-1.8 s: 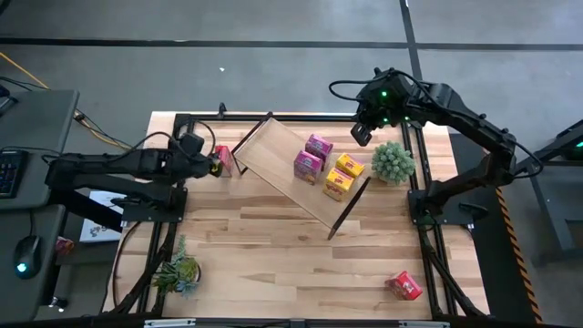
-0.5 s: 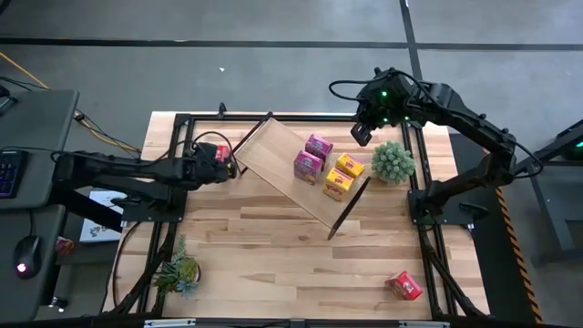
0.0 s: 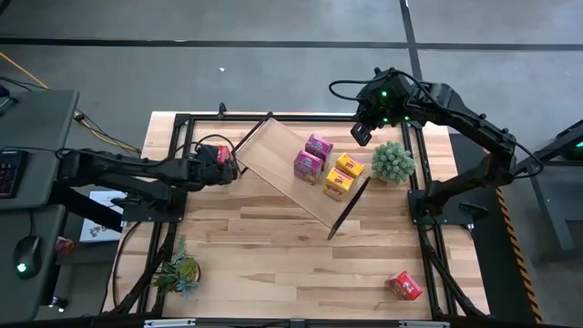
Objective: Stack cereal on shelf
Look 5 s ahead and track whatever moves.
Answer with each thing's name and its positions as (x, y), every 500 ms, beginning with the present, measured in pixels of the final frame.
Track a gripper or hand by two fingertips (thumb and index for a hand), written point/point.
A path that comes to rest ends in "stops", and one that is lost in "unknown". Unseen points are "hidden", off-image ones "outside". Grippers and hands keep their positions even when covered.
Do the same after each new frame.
red cereal box: (222, 161) (222, 161) (220, 175) (234, 178) (251, 165) (270, 133) (274, 131) stops
robot's left gripper: (213, 155)/(230, 158) (216, 155)/(226, 158) (214, 168)/(221, 172) (233, 192)/(234, 198) (251, 147)/(254, 159) (273, 124)/(274, 135) (276, 123)/(277, 133) (274, 120)/(276, 133) (271, 107)/(275, 125) (254, 107)/(258, 118) (252, 141)/(253, 141)

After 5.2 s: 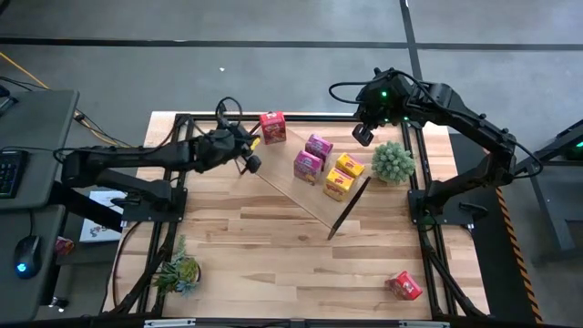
robot's left gripper: (259, 137)/(259, 137) (266, 139)/(266, 139) (264, 132)/(264, 132) (262, 122)/(262, 122) (235, 105)/(235, 105) (233, 119)/(233, 119) stops
robot's right gripper: (354, 116)/(354, 116) (354, 115)/(354, 115) (353, 115)/(353, 115) (352, 114)/(352, 114) (353, 119)/(353, 119) (366, 171)/(376, 164) (393, 239)/(407, 229) (404, 278)/(417, 270) (400, 284)/(413, 275) (402, 279)/(414, 269) (397, 280)/(409, 270)

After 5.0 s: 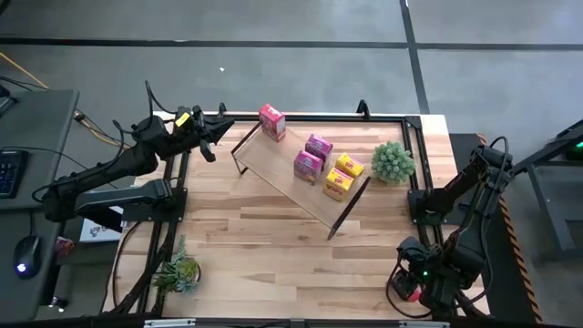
red cereal box: (404, 286) (404, 286) (404, 286) (404, 286) (404, 286) (404, 286) (403, 286) (402, 287) (391, 285) (335, 254) (288, 161)
robot's right gripper: (397, 280)/(409, 270) (398, 281)/(410, 270) (397, 282)/(411, 270) (397, 285)/(415, 271) (393, 283)/(410, 270) (394, 289)/(413, 275) (394, 295)/(412, 280) (397, 292)/(415, 278) (401, 295)/(407, 289) (343, 268)/(344, 260) (297, 162)/(299, 153)

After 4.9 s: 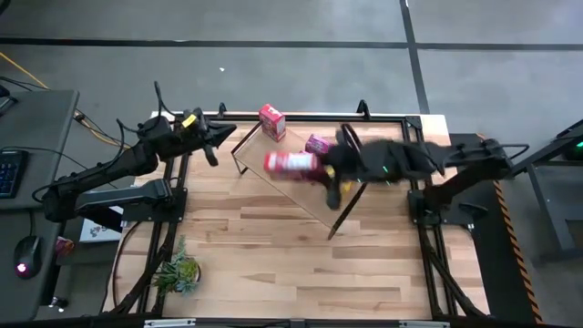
red cereal box: (292, 166) (271, 142) (271, 146) (270, 140) (274, 141) (274, 141) (274, 142) (273, 142) (270, 138) (267, 135) (265, 133)
robot's right gripper: (303, 178)/(304, 169) (280, 146)/(282, 138) (276, 154)/(277, 146) (276, 149)/(278, 139) (274, 148)/(278, 134) (272, 142)/(275, 127) (283, 145)/(283, 144) (281, 151)/(281, 150) (280, 143)/(280, 143) (277, 144)/(277, 144) (275, 140)/(275, 140)

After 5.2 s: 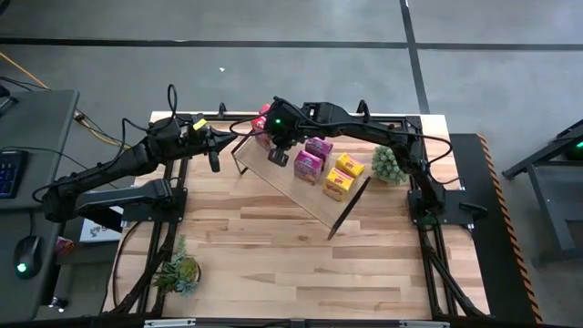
robot's left gripper: (237, 135)/(237, 135) (237, 135)/(237, 135) (237, 135)/(237, 135) (227, 131)/(227, 131) (227, 132)/(227, 132) (232, 145)/(232, 145) (236, 182)/(236, 182) stops
robot's right gripper: (274, 139)/(274, 139) (275, 137)/(275, 137) (278, 140)/(278, 140) (289, 137)/(289, 137) (306, 144)/(306, 144) (354, 140)/(354, 140) (368, 141)/(368, 141) (372, 150)/(372, 150) (381, 168)/(381, 168) (377, 182)/(377, 182) (375, 198)/(375, 198)

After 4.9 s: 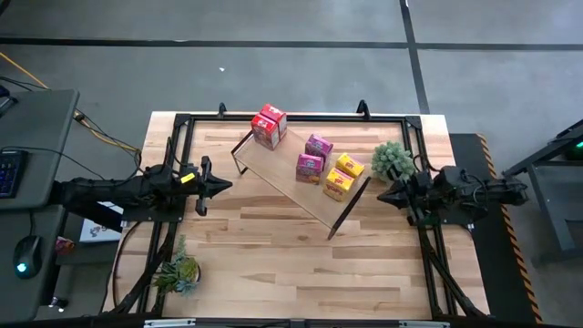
human hand: outside outside outside outside outside outside outside (21, 290)/(4, 246) outside outside (1, 261)/(14, 242)
robot's right gripper: (377, 197)/(377, 197) (372, 196)/(372, 196) (368, 202)/(368, 202) stops

